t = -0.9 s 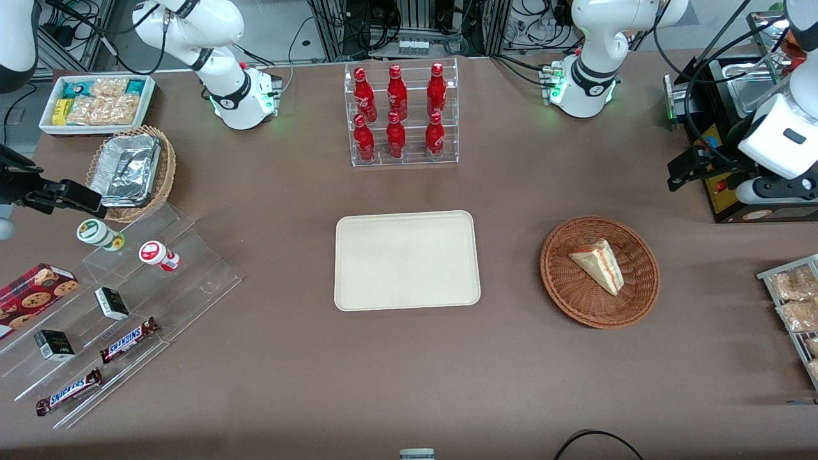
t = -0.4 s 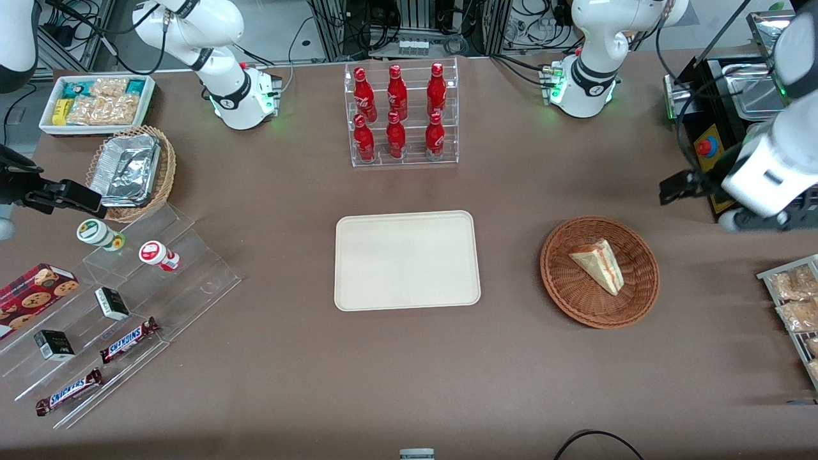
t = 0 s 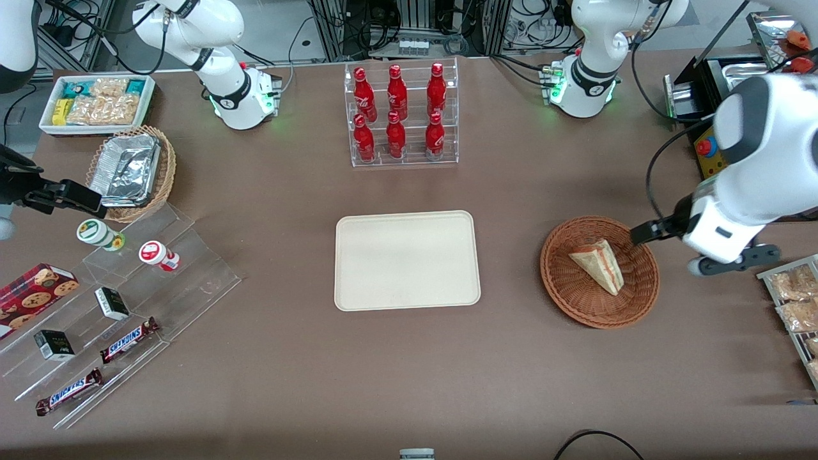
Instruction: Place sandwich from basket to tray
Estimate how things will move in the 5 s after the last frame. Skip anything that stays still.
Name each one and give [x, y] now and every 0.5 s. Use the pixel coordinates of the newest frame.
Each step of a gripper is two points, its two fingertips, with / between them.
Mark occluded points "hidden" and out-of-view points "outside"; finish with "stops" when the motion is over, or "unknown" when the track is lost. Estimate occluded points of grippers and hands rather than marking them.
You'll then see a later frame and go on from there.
triangular sandwich: [598, 264] [598, 264] [598, 264] [598, 264] [590, 263] [581, 261] [549, 257] [460, 249] [418, 252] [410, 249] [404, 247]
gripper: [634, 242]/[677, 231] [613, 263]/[644, 243] [596, 262]/[624, 243] [588, 264]/[614, 245] [589, 263]/[603, 252] [609, 253]/[616, 248] [542, 237]/[548, 235] [450, 229]/[456, 229] [413, 237]/[419, 237] [403, 235]/[408, 235] [396, 234]/[413, 234]

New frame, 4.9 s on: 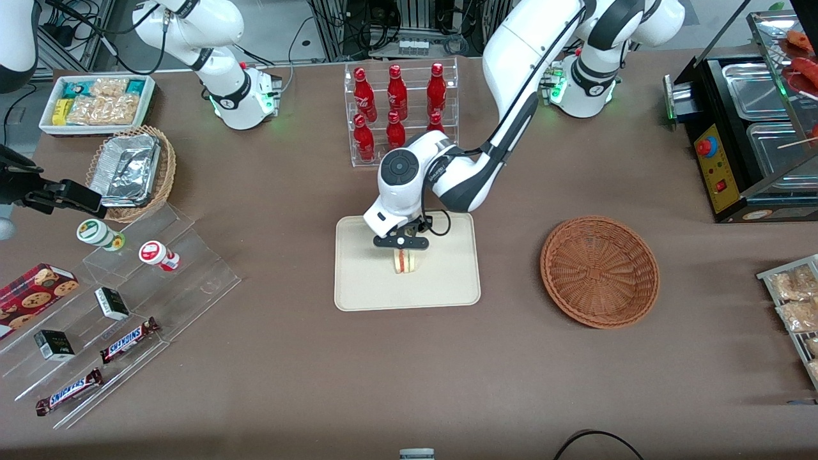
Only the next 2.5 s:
gripper: [398, 233]/[411, 234] [384, 235]/[420, 236] [426, 228]/[469, 223] [536, 212]/[584, 201] [629, 191]/[682, 186] [683, 165]/[738, 165]

